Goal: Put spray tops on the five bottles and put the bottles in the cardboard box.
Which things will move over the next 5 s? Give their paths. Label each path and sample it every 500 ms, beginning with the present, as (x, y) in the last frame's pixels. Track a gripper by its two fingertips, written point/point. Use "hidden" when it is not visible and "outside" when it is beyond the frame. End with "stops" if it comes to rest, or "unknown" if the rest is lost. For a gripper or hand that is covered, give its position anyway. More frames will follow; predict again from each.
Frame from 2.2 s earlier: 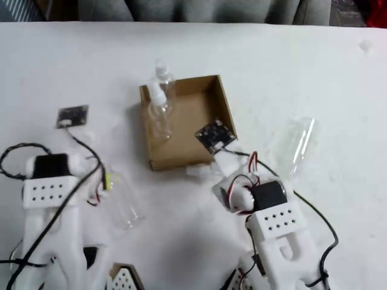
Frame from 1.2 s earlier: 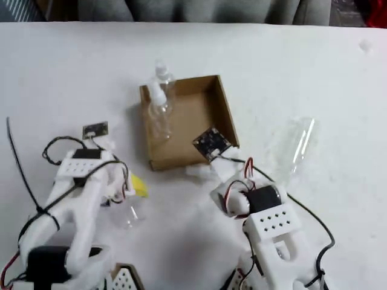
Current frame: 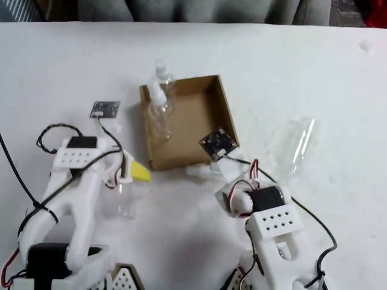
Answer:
clear plastic bottle: (119, 189) (120, 189) (121, 189) (120, 189) (118, 191) (113, 196) (111, 196) (111, 196) (111, 196) (111, 196) (98, 167)
left gripper: (102, 178)/(151, 179) (104, 177)/(151, 179) (107, 174)/(149, 178) (109, 172)/(143, 178) (107, 174)/(141, 180) (102, 178)/(137, 184) (101, 178)/(135, 184) (100, 178)/(135, 184) (100, 178)/(135, 184) (100, 178)/(134, 184) (86, 145)/(123, 148)
right gripper: (225, 192)/(232, 185) (225, 192)/(232, 185) (225, 192)/(232, 185) (225, 192)/(232, 185) (241, 190)/(248, 179) (235, 194)/(242, 173) (215, 197)/(218, 173) (206, 187)/(208, 165) (203, 180)/(206, 166) (204, 173)/(212, 162) (203, 139)/(223, 131)

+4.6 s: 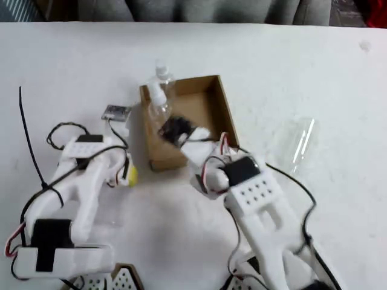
clear plastic bottle: (111, 196) (95, 163) (90, 141) (106, 132) (147, 148) (147, 150) (150, 148) (150, 150) (149, 153) (146, 153) (143, 151)
white spray top: hidden (219, 116) (221, 97) (208, 69) (138, 53) (124, 56) (136, 64) (141, 84) (142, 111) (141, 126) (138, 130)
left gripper: (100, 178)/(134, 184) (83, 140)/(121, 142) (78, 116)/(118, 119) (92, 110)/(132, 118) (132, 135)/(172, 156) (134, 137)/(175, 158) (139, 135)/(177, 156) (139, 136)/(178, 154) (136, 138)/(176, 152) (132, 137)/(174, 147) (129, 132)/(171, 139)
right gripper: (204, 172)/(213, 162) (204, 132)/(225, 124) (203, 89)/(236, 84) (183, 59)/(228, 51) (112, 50)/(148, 36) (100, 54)/(130, 39) (114, 63)/(142, 49) (123, 85)/(148, 71) (126, 116)/(150, 102) (133, 130)/(160, 110) (151, 134)/(178, 111)

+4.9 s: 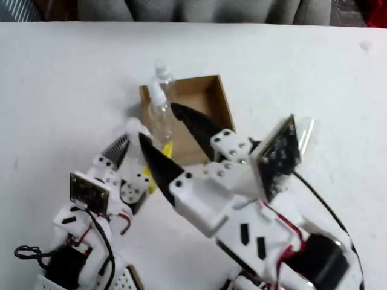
clear plastic bottle: (143, 152) (143, 144) (138, 133) (149, 126) (155, 122) (156, 118) (158, 115) (161, 119) (161, 125) (162, 128) (163, 131)
white spray top: (138, 131) (137, 125) (126, 122) (141, 109) (148, 101) (151, 97) (153, 93) (157, 97) (160, 101) (160, 103) (161, 106)
left gripper: (129, 134)/(171, 141) (128, 126)/(169, 129) (116, 117)/(162, 117) (133, 109)/(171, 113) (140, 103)/(176, 109) (142, 100)/(177, 105) (144, 97)/(179, 101) (149, 104)/(181, 109) (152, 109)/(182, 112) (153, 111)/(183, 115) (153, 112)/(183, 117)
right gripper: (140, 133)/(172, 104) (197, 140)/(204, 137) (209, 150)/(215, 147) (212, 146)/(218, 142) (213, 144)/(219, 140) (213, 143)/(219, 140) (213, 143)/(219, 140) (213, 141)/(219, 138) stops

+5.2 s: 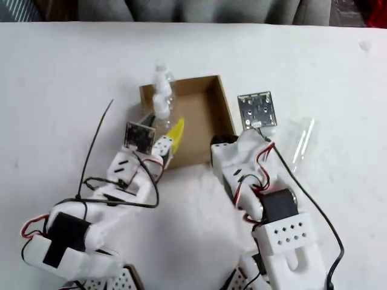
clear plastic bottle: (163, 132) (163, 132) (162, 136) (161, 142) stops
white spray top: (161, 107) (160, 108) (159, 116) (159, 126) stops
clear plastic bottle: (255, 216) (255, 216) (255, 216) (255, 216) (255, 216) (255, 216) (255, 216) (255, 216) (255, 216) (255, 216) (264, 214)
left gripper: (154, 113)/(183, 118) (153, 114)/(189, 123) (151, 115)/(197, 130) (149, 114)/(194, 131) (147, 116)/(193, 135) (144, 120)/(191, 139) (135, 148)/(184, 165) (129, 178)/(177, 198) (130, 188)/(177, 208) (132, 192)/(178, 212) (133, 193)/(179, 214)
right gripper: (213, 139)/(219, 136) (213, 138)/(219, 134) (212, 135)/(218, 132) (214, 134)/(220, 131) (217, 133)/(223, 130) (219, 132)/(225, 129) (239, 140)/(246, 134) (279, 181)/(285, 176) (275, 197)/(282, 193) (261, 205)/(267, 200) (258, 207)/(263, 200)

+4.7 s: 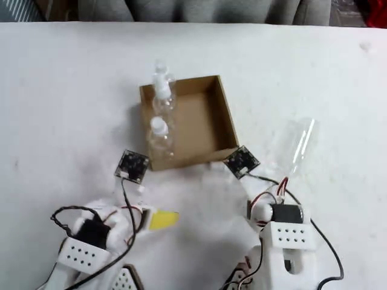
white spray top: (232, 166) (232, 166) (232, 166) (232, 166) (232, 166) (232, 166) hidden hidden hidden (237, 162) (256, 154)
white spray top: (249, 175) (249, 175) (249, 175) (249, 175) (249, 175) (249, 175) hidden hidden hidden hidden (265, 195)
clear plastic bottle: (255, 216) (270, 213) (285, 210) (294, 209) (294, 211) (294, 213) (293, 211) (291, 209) (291, 210) (285, 211) (286, 211)
right gripper: (255, 208)/(261, 203) (261, 206)/(264, 199) (267, 203)/(268, 195) (267, 200)/(268, 190) (259, 198)/(262, 184) (250, 196)/(257, 178) (241, 190)/(249, 169) (232, 184)/(241, 160) (231, 177)/(237, 164) (242, 164)/(246, 154) (292, 164)/(299, 157)

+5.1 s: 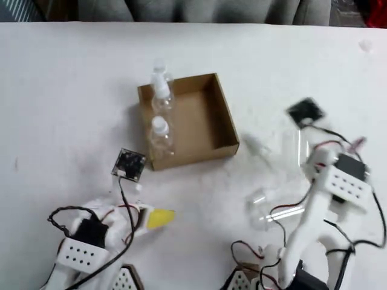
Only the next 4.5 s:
white spray top: (261, 152) (259, 153) (258, 151) (258, 148) (258, 146) (258, 142) (259, 148) (259, 153) stops
clear plastic bottle: (295, 154) (299, 149) (301, 148) (302, 147) (302, 145) hidden hidden (351, 172) (336, 190) (317, 177)
right gripper: (304, 164)/(312, 159) (334, 185)/(345, 182) (310, 158)/(335, 158) (290, 135)/(325, 137) (288, 129)/(320, 129) (300, 115)/(328, 113) (311, 146)/(330, 128) (340, 188)/(345, 161) (336, 207)/(336, 183) (323, 191)/(337, 169)

